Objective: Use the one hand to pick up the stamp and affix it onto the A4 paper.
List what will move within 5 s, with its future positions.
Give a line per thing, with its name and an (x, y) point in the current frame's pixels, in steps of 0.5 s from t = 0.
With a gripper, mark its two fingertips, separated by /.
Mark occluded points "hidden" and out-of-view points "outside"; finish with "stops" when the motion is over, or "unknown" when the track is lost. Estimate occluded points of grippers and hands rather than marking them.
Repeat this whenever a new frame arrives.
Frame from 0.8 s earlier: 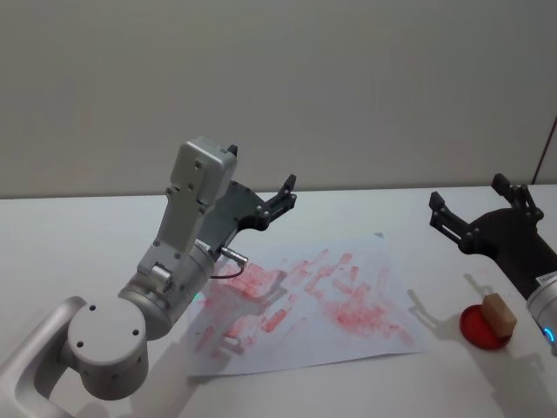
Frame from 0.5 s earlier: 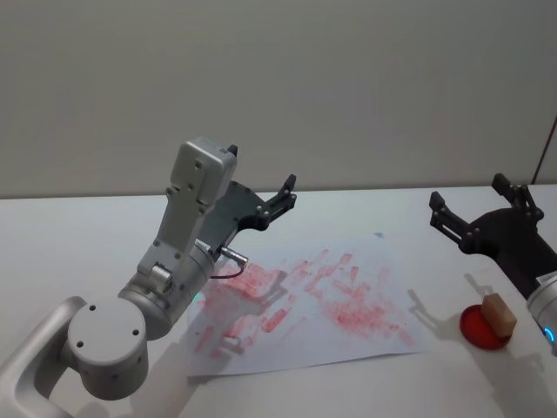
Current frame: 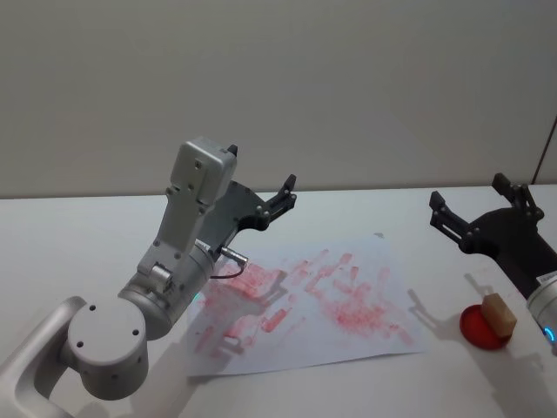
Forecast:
wooden stamp: (498, 316) (498, 316) (498, 316) (498, 316) (498, 316) (498, 316) (498, 315) (496, 307) (494, 300) (473, 286) (422, 264)
robot's right gripper: (434, 199)/(493, 182) (440, 206)/(499, 188) (483, 263)/(545, 250) (509, 288)/outside (496, 307)/outside (484, 315)/(542, 303) (479, 316)/(532, 304) (489, 313)/(515, 307) (495, 310)/(508, 307) (473, 273)/(486, 270) (418, 248)/(430, 243)

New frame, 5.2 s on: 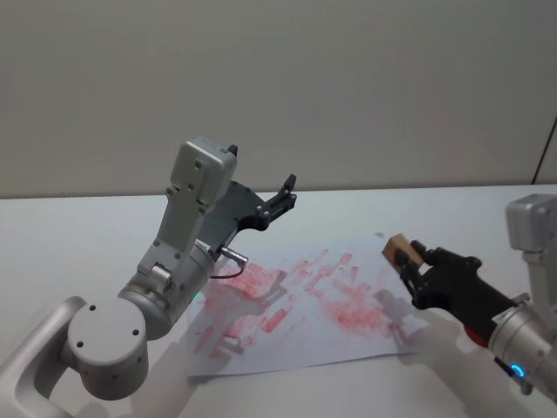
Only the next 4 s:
wooden stamp: (402, 255) (378, 299) (374, 315) (379, 302) (404, 257) (473, 259) (484, 282) (495, 305) (502, 319)
robot's right gripper: (399, 256)/(410, 251) (374, 301)/(383, 295) (370, 318)/(380, 311) (375, 303)/(385, 296) (401, 258)/(412, 251) (466, 261)/(479, 255) (504, 296)/(517, 292) (501, 311)/(514, 307) (488, 316)/(513, 307)

